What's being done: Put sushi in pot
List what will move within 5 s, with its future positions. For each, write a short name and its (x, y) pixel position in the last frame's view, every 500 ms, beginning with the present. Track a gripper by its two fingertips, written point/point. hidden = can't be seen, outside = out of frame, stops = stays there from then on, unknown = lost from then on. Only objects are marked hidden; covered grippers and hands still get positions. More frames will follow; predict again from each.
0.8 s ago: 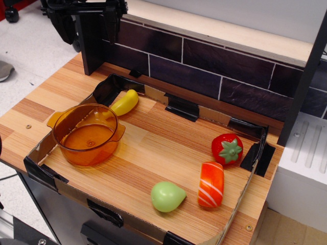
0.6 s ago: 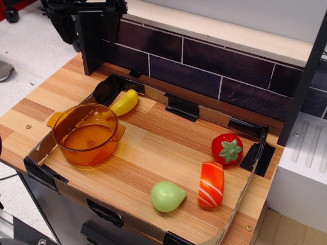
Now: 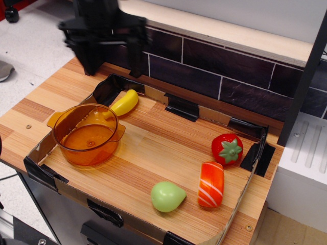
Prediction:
orange salmon sushi: (211, 184) (211, 184) (211, 184) (211, 184) (212, 185) (214, 174) (194, 151) (138, 123) (94, 107) (86, 113) (89, 126)
black robot gripper: (91, 73)/(137, 75) (131, 123)/(180, 123) (166, 167)/(216, 170) (184, 189)/(233, 194) (191, 193)/(233, 199) (196, 181)/(233, 188) (176, 158)/(214, 163) (120, 130)/(158, 133) (79, 116)/(113, 119) (71, 121)/(103, 125) (74, 132)/(105, 136)

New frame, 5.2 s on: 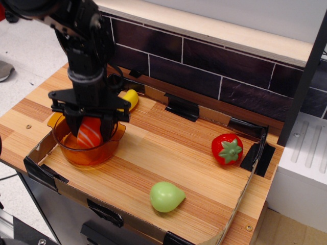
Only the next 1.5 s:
orange salmon sushi: (90, 131) (90, 138) (96, 140) (96, 140)
transparent orange pot: (87, 134) (88, 135) (94, 138) (94, 138)
black robot gripper: (76, 137)/(106, 141) (74, 140)/(105, 142) (68, 128)/(111, 133) (59, 89)/(107, 88)

